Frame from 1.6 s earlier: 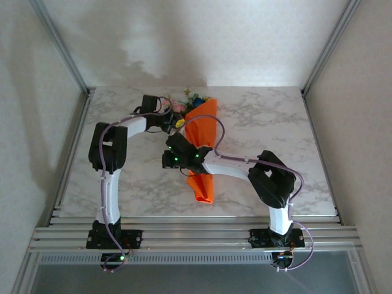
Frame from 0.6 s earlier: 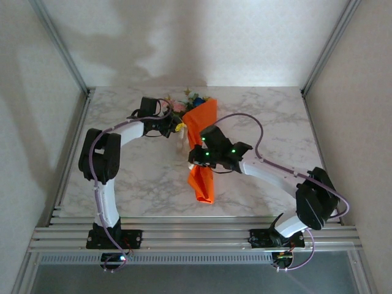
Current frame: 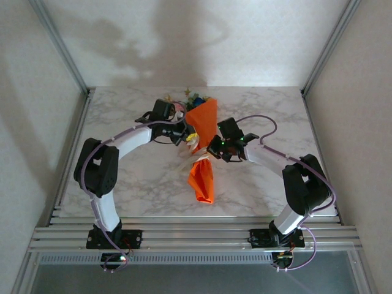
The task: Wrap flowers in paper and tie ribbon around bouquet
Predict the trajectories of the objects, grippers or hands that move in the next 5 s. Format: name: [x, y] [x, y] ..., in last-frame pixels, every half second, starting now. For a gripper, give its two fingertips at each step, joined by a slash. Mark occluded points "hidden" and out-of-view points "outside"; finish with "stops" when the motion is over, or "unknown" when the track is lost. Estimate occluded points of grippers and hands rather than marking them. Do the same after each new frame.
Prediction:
robot's left gripper: [197, 135]/[197, 135] [199, 144]/[199, 144] [199, 145]/[199, 145] [200, 145]/[200, 145] [202, 152]/[202, 152] [201, 157]/[201, 157] stops
robot's right gripper: [209, 152]/[209, 152] [209, 152]/[209, 152] [204, 143]/[211, 149] [204, 143]/[211, 150] [206, 142]/[212, 150] [222, 140]/[224, 143] [215, 143]/[218, 147] [213, 145]/[215, 148] [215, 142]/[216, 143] [216, 150]/[218, 150] [216, 151]/[218, 151]

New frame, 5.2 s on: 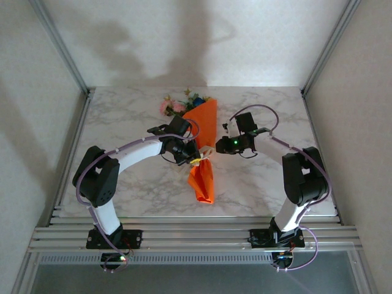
beige raffia ribbon: [201, 157] [201, 157] [201, 157] [201, 157] [202, 157] [201, 159] [201, 161] [201, 162] [201, 164] [200, 165] [199, 166]
robot's left gripper: [199, 160]/[199, 160] [199, 160]/[199, 160] [199, 160]/[199, 160] [199, 160]/[199, 160] [199, 159]/[199, 159] [199, 159]/[199, 159] [200, 157]/[200, 157] [201, 157]/[201, 157] [207, 161]/[207, 161] [208, 160]/[208, 160] [205, 164]/[205, 164]
robot's right gripper: [216, 150]/[218, 150] [214, 148]/[218, 148] [212, 148]/[215, 148] [213, 148]/[216, 149] [214, 147]/[215, 147] [213, 145]/[214, 145] [214, 148]/[214, 148] [214, 149]/[214, 149] [212, 152]/[213, 152] [211, 155]/[211, 155] [209, 160]/[209, 160]

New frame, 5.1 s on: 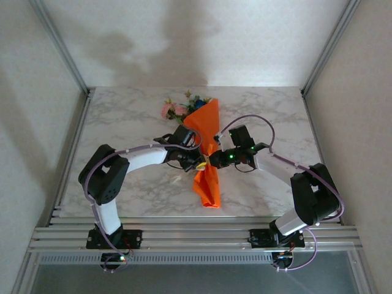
robot's left gripper: [205, 164]/[205, 164] [204, 163]/[204, 163] [203, 162]/[203, 162] [203, 157]/[203, 157] [205, 159]/[205, 159] [204, 162]/[204, 162] [204, 162]/[204, 162] [204, 161]/[204, 161] [204, 161]/[204, 161] [204, 160]/[204, 160] [180, 155]/[180, 155]
robot's right gripper: [209, 162]/[209, 162] [207, 166]/[207, 166] [208, 166]/[208, 166] [207, 166]/[208, 166] [208, 166]/[208, 166] [209, 156]/[215, 157] [209, 155]/[214, 158] [208, 157]/[213, 160] [208, 158]/[212, 161] [213, 159]/[213, 159] [224, 152]/[224, 152]

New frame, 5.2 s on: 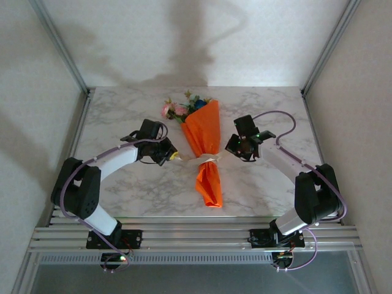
robot's left gripper: [176, 154]/[176, 154] [168, 146]/[168, 146] [167, 141]/[167, 141] [167, 143]/[170, 139] [164, 148]/[170, 140] [190, 167]/[194, 159] [189, 169]/[194, 161] [194, 164]/[194, 164] [193, 160]/[193, 160] [190, 162]/[190, 162] [189, 162]/[189, 162]
robot's right gripper: [232, 150]/[232, 150] [236, 150]/[237, 151] [238, 150]/[239, 150] [236, 148]/[237, 149] [234, 149]/[234, 149] [233, 149]/[234, 149] [233, 149]/[234, 149] [233, 149]/[233, 149] [228, 148]/[235, 151] [230, 155]/[234, 161] [220, 151]/[223, 157]

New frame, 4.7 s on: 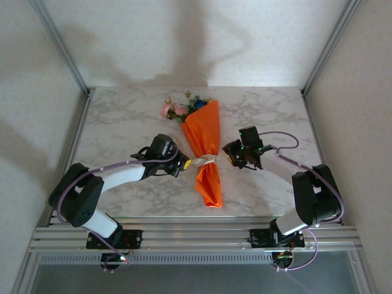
robot's right gripper: [224, 151]/[228, 158] [220, 153]/[222, 158] [223, 152]/[225, 156] [219, 150]/[220, 151] [216, 152]/[217, 155] [216, 153]/[218, 157] [216, 156]/[218, 160] [216, 157]/[217, 157] [223, 154]/[223, 154] [221, 155]/[223, 161] [229, 162]/[230, 166]

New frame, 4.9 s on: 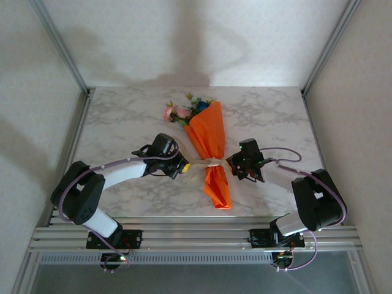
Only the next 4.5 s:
robot's right gripper: [228, 162]/[229, 166] [228, 159]/[229, 162] [225, 157]/[226, 160] [226, 157]/[226, 157] [233, 157]/[233, 157] [236, 153]/[236, 153] [239, 151]/[239, 152] [242, 151]/[242, 151] [243, 152]/[243, 152] [238, 151]/[240, 159]

